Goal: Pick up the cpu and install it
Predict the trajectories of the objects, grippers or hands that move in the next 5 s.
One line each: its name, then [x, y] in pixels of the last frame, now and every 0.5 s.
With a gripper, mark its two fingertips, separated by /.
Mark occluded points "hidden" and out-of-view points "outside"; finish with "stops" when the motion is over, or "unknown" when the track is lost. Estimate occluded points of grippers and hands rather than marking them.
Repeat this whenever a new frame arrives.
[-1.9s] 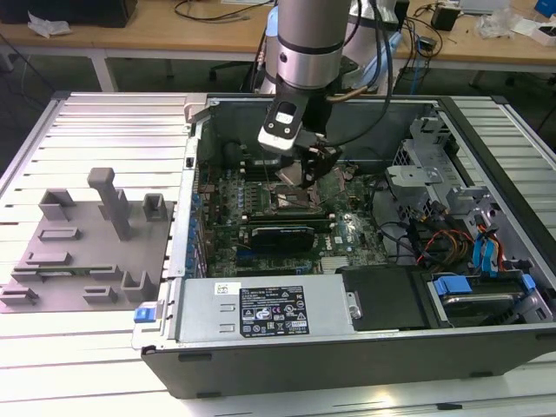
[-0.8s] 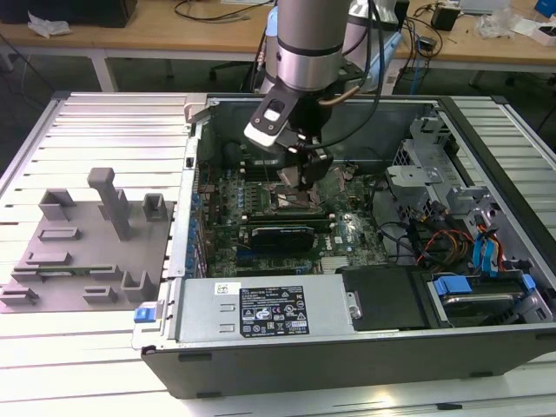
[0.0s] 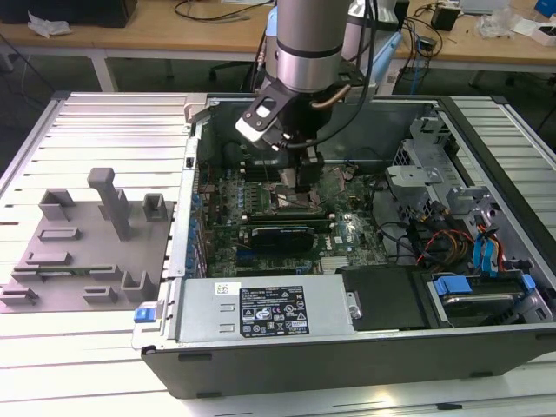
gripper: [300, 192]/[294, 172] [300, 192]/[295, 172] [299, 192]/[295, 173] [299, 195]/[294, 176] [299, 196]/[294, 177] [298, 196]/[294, 178] [298, 197]/[294, 179] [298, 199]/[293, 180] stops

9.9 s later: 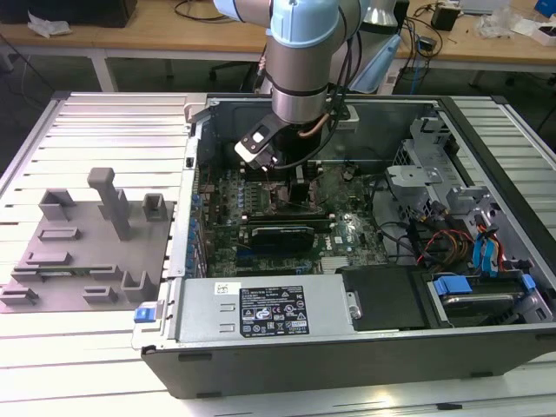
gripper: [294, 208]/[291, 190] [294, 208]/[291, 190] [294, 208]/[291, 190] [294, 209]/[291, 188] [294, 208]/[291, 188] [294, 206]/[291, 185] [295, 201]/[291, 181] [295, 201]/[291, 181] [293, 194]/[293, 190] stops

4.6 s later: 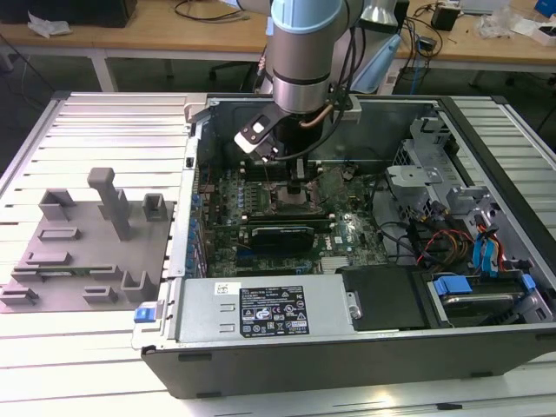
gripper: [293, 193]/[293, 192] [293, 194]/[293, 194] [292, 196]/[292, 196] [292, 197]/[292, 197] [292, 197]/[292, 197] [293, 195]/[293, 195] [293, 195]/[293, 194] [294, 189]/[293, 188] [294, 182]/[294, 182] stops

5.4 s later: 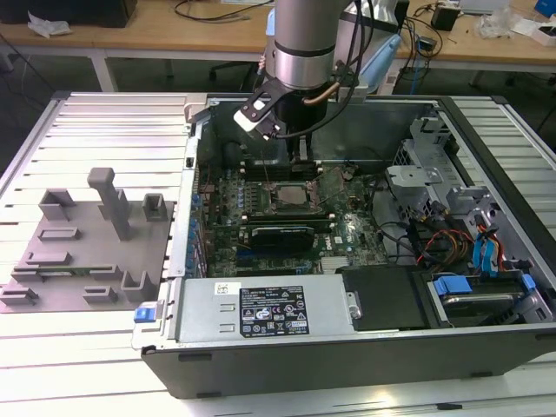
gripper: [295, 179]/[295, 178] [295, 177]/[295, 177] [296, 169]/[296, 169] [296, 168]/[296, 168] [300, 168]/[300, 168] [308, 168]/[308, 168] [319, 168]/[319, 168] [329, 169]/[329, 168] [344, 169]/[344, 169] [355, 170]/[354, 170] [354, 174]/[354, 174]

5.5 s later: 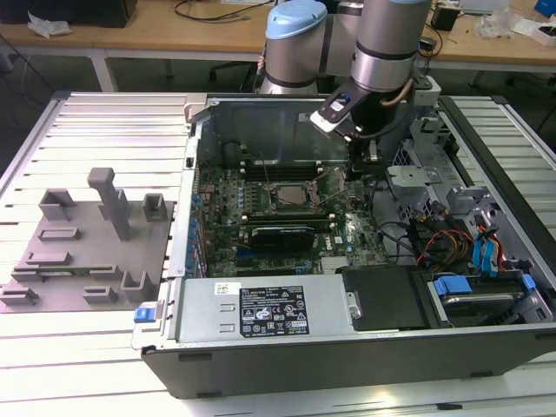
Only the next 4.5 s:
gripper: [352, 179]/[352, 178] [350, 183]/[350, 183] [350, 184]/[350, 184] [348, 184]/[348, 184] [348, 184]/[348, 184] [346, 184]/[346, 183] [345, 183]/[345, 183] [342, 182]/[342, 181] [338, 180]/[338, 180] [333, 179]/[333, 179]

